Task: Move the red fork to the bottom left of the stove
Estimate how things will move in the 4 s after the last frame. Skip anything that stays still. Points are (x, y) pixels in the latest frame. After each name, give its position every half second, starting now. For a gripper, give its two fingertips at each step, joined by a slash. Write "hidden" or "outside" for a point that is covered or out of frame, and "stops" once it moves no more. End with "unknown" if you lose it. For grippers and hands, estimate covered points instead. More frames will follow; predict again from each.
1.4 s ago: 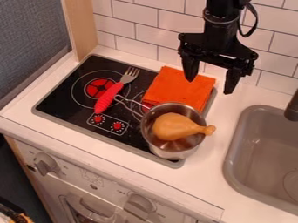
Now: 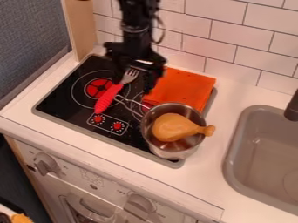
red-handled fork: (115, 91) (115, 91) (115, 91) (110, 90) (86, 86) (61, 83) (45, 90) (50, 98) (51, 100)
black robot gripper: (115, 82)/(147, 94) (98, 87)/(129, 96) (94, 94)/(123, 98) (99, 93)/(116, 97) (75, 91)/(91, 96) (50, 89)/(66, 94) (31, 94)/(47, 99) (36, 102)/(52, 105) (32, 85)/(61, 94)

